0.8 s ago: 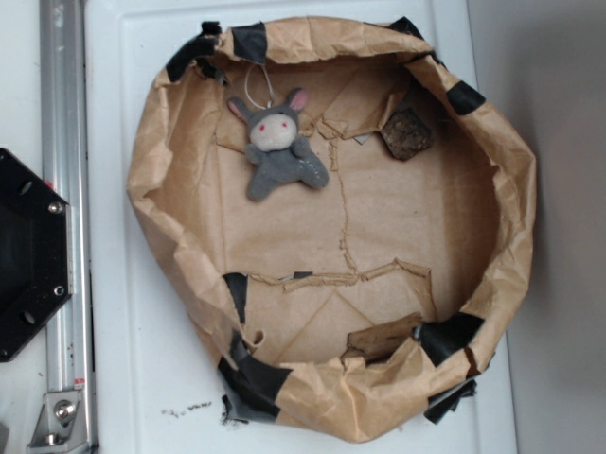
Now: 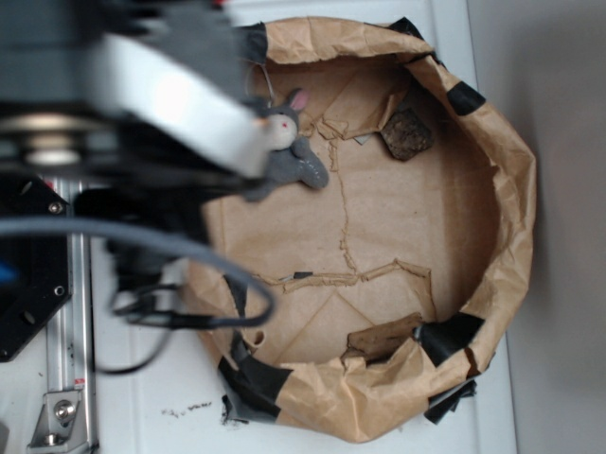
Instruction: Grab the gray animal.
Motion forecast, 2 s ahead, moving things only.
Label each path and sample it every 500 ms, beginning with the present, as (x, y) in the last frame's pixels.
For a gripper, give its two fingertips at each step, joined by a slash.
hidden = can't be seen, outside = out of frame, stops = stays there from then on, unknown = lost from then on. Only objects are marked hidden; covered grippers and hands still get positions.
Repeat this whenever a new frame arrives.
black robot gripper: (99, 156)/(208, 156) (206, 132)/(307, 136) (232, 161)/(327, 172) (232, 159)/(323, 175) (258, 140)/(303, 157)

